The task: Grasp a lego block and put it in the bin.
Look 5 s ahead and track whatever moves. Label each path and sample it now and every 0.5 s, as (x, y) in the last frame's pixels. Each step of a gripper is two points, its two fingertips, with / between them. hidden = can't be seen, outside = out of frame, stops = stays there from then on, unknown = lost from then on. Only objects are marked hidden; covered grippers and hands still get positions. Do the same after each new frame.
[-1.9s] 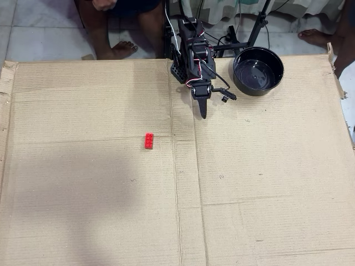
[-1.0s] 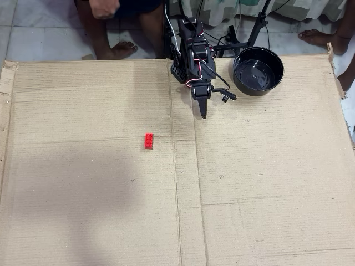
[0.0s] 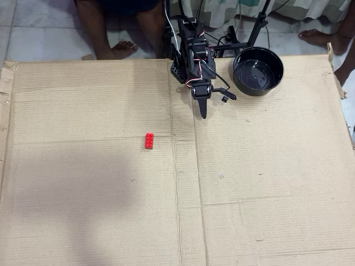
gripper: (204, 119)/(204, 119) (204, 119)/(204, 119) (204, 119)/(204, 119) (206, 119)/(205, 119) (196, 120)/(178, 121) (173, 135)/(154, 131) (155, 137)/(138, 131) (155, 142)/(137, 136) (151, 144)/(135, 138) (152, 144)/(135, 137) (154, 142)/(137, 136)

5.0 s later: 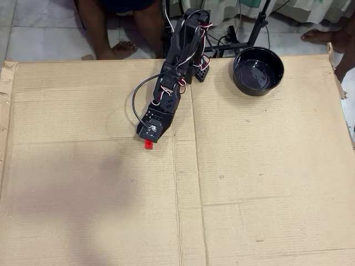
red lego block: (149, 141) (149, 141) (153, 143) (176, 141) (209, 123) (234, 99) (252, 77) (266, 56) (263, 55) (259, 68) (260, 65)
gripper: (154, 142)/(137, 136) (153, 147)/(140, 143) (153, 148)/(147, 146) (178, 153)/(172, 152) (216, 128)/(209, 128) (242, 104)/(237, 107) (267, 72)/(263, 77) (271, 56)/(270, 62) (271, 51)/(269, 58) (271, 57)/(266, 73) (247, 102)/(232, 112)

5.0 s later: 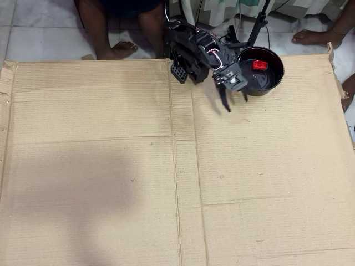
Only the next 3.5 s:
gripper: (247, 102)/(232, 112) (208, 122)/(192, 123) (205, 122)/(204, 122) (203, 121)/(203, 121) (200, 122)/(200, 122) stops

